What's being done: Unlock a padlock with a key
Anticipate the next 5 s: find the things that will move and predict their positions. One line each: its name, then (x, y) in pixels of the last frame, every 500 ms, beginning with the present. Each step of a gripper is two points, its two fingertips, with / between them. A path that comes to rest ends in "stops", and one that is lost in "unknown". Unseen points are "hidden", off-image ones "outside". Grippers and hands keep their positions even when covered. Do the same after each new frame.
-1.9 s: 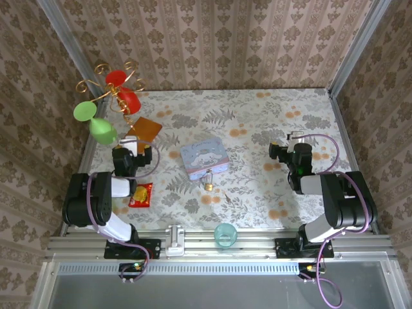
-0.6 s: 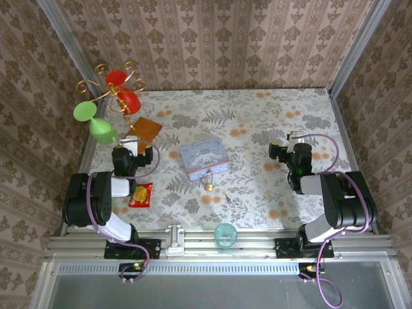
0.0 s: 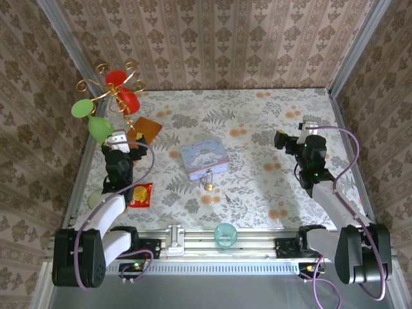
small metal key: (228, 198) (228, 198) (228, 198) hidden hidden hidden hidden (243, 175) (237, 172) (235, 170) hidden
robot's left gripper: (113, 137)/(138, 132) (137, 147)/(158, 142) (164, 158)/(185, 156) (175, 162)/(195, 161) (178, 162)/(197, 160) (178, 162)/(197, 160) (179, 162)/(197, 159) (198, 151)/(214, 152) (225, 151)/(233, 157) (230, 156)/(234, 160) (218, 160)/(224, 165)
robot's right gripper: (281, 130)/(304, 132) (255, 156)/(277, 155) (235, 187)/(253, 183) (225, 195)/(235, 192) (222, 199)/(229, 196) (223, 201)/(228, 198) (227, 198)/(228, 198) (240, 177)/(241, 177) (236, 169)/(236, 169) (235, 170)/(235, 170) (239, 180)/(240, 180)

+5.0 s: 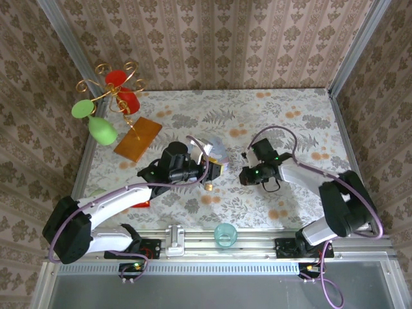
small metal key: hidden (241, 191) (242, 192) (242, 197) (242, 200) (242, 199) (234, 176) (230, 167) (229, 166) (230, 160) (227, 155)
robot's left gripper: (218, 160)/(224, 165) (219, 166)/(226, 171) (218, 167)/(226, 172) (218, 167)/(226, 172) (218, 167)/(226, 172) (218, 167)/(226, 172) (223, 156)/(230, 158) (228, 155)/(234, 156) (231, 155)/(231, 155) (229, 154)/(229, 154) (226, 147)/(226, 147)
robot's right gripper: (240, 180)/(240, 180) (235, 187)/(241, 186) (235, 189)/(243, 186) (237, 193)/(244, 190) (240, 191)/(243, 190) (239, 191)/(240, 191) (234, 175)/(235, 175) (230, 168)/(231, 168) (229, 166)/(229, 166) (231, 163)/(238, 161) (231, 152)/(232, 149)

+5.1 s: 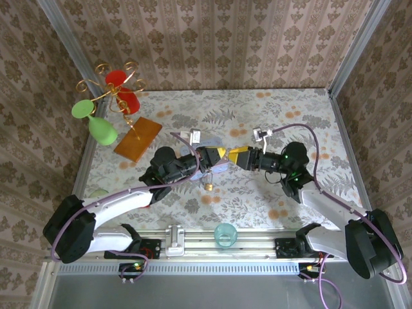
small metal key: (227, 154) (225, 153) (225, 153) (224, 153) (223, 152) (222, 151) (220, 150) stops
robot's left gripper: (225, 147)/(225, 147) (224, 145)/(224, 145) (224, 145)/(224, 145) (224, 146)/(224, 146) (222, 145)/(222, 145) (220, 145)/(220, 145) stops
robot's right gripper: (229, 155)/(229, 152) (224, 158)/(225, 156) (224, 156)/(225, 155) (225, 156)/(227, 152) (223, 151)/(223, 149) (223, 151)/(223, 150) (221, 153)/(222, 150) (220, 151)/(221, 147) (220, 149)/(222, 146) (218, 150)/(219, 149) (220, 150)/(220, 150)

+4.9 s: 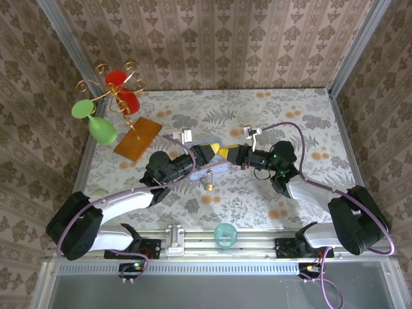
small metal key: (218, 151) (218, 153) (230, 165) (232, 173) (233, 174) (233, 175) (234, 177) (234, 178) (230, 186) (226, 188) (223, 187)
robot's left gripper: (219, 143)/(219, 143) (210, 144)/(217, 144) (199, 172)/(213, 172) (199, 184)/(218, 184) (207, 179)/(220, 179) (211, 180)/(217, 180) (212, 181)/(216, 181) (214, 181)/(217, 181) (214, 176)/(216, 176) (214, 177)/(216, 177) (216, 172)/(217, 171)
robot's right gripper: (219, 150)/(219, 150) (221, 153)/(221, 153) (232, 164)/(232, 164) (235, 171)/(235, 171) (236, 174)/(236, 174) (236, 174)/(236, 174) (236, 175)/(236, 175) (236, 176)/(236, 176) (232, 185)/(232, 186) (227, 190)/(227, 190) (223, 187)/(223, 187)

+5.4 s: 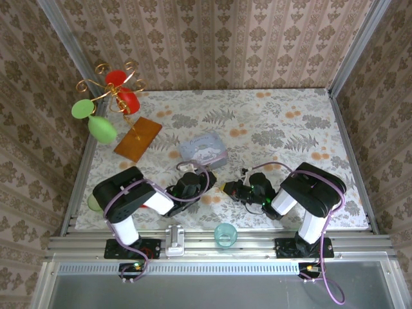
small metal key: (220, 187) (217, 188) (216, 186) (216, 185) (216, 184) (217, 182) (218, 180) (218, 179) stops
robot's right gripper: (220, 187)/(220, 187) (218, 190)/(218, 190) (218, 186)/(218, 186) (219, 187)/(219, 187) (219, 185)/(219, 185) (219, 183)/(219, 183) (220, 180)/(220, 180) (222, 180)/(222, 180) (217, 182)/(218, 183) (215, 181)/(215, 181) (217, 178)/(217, 179)

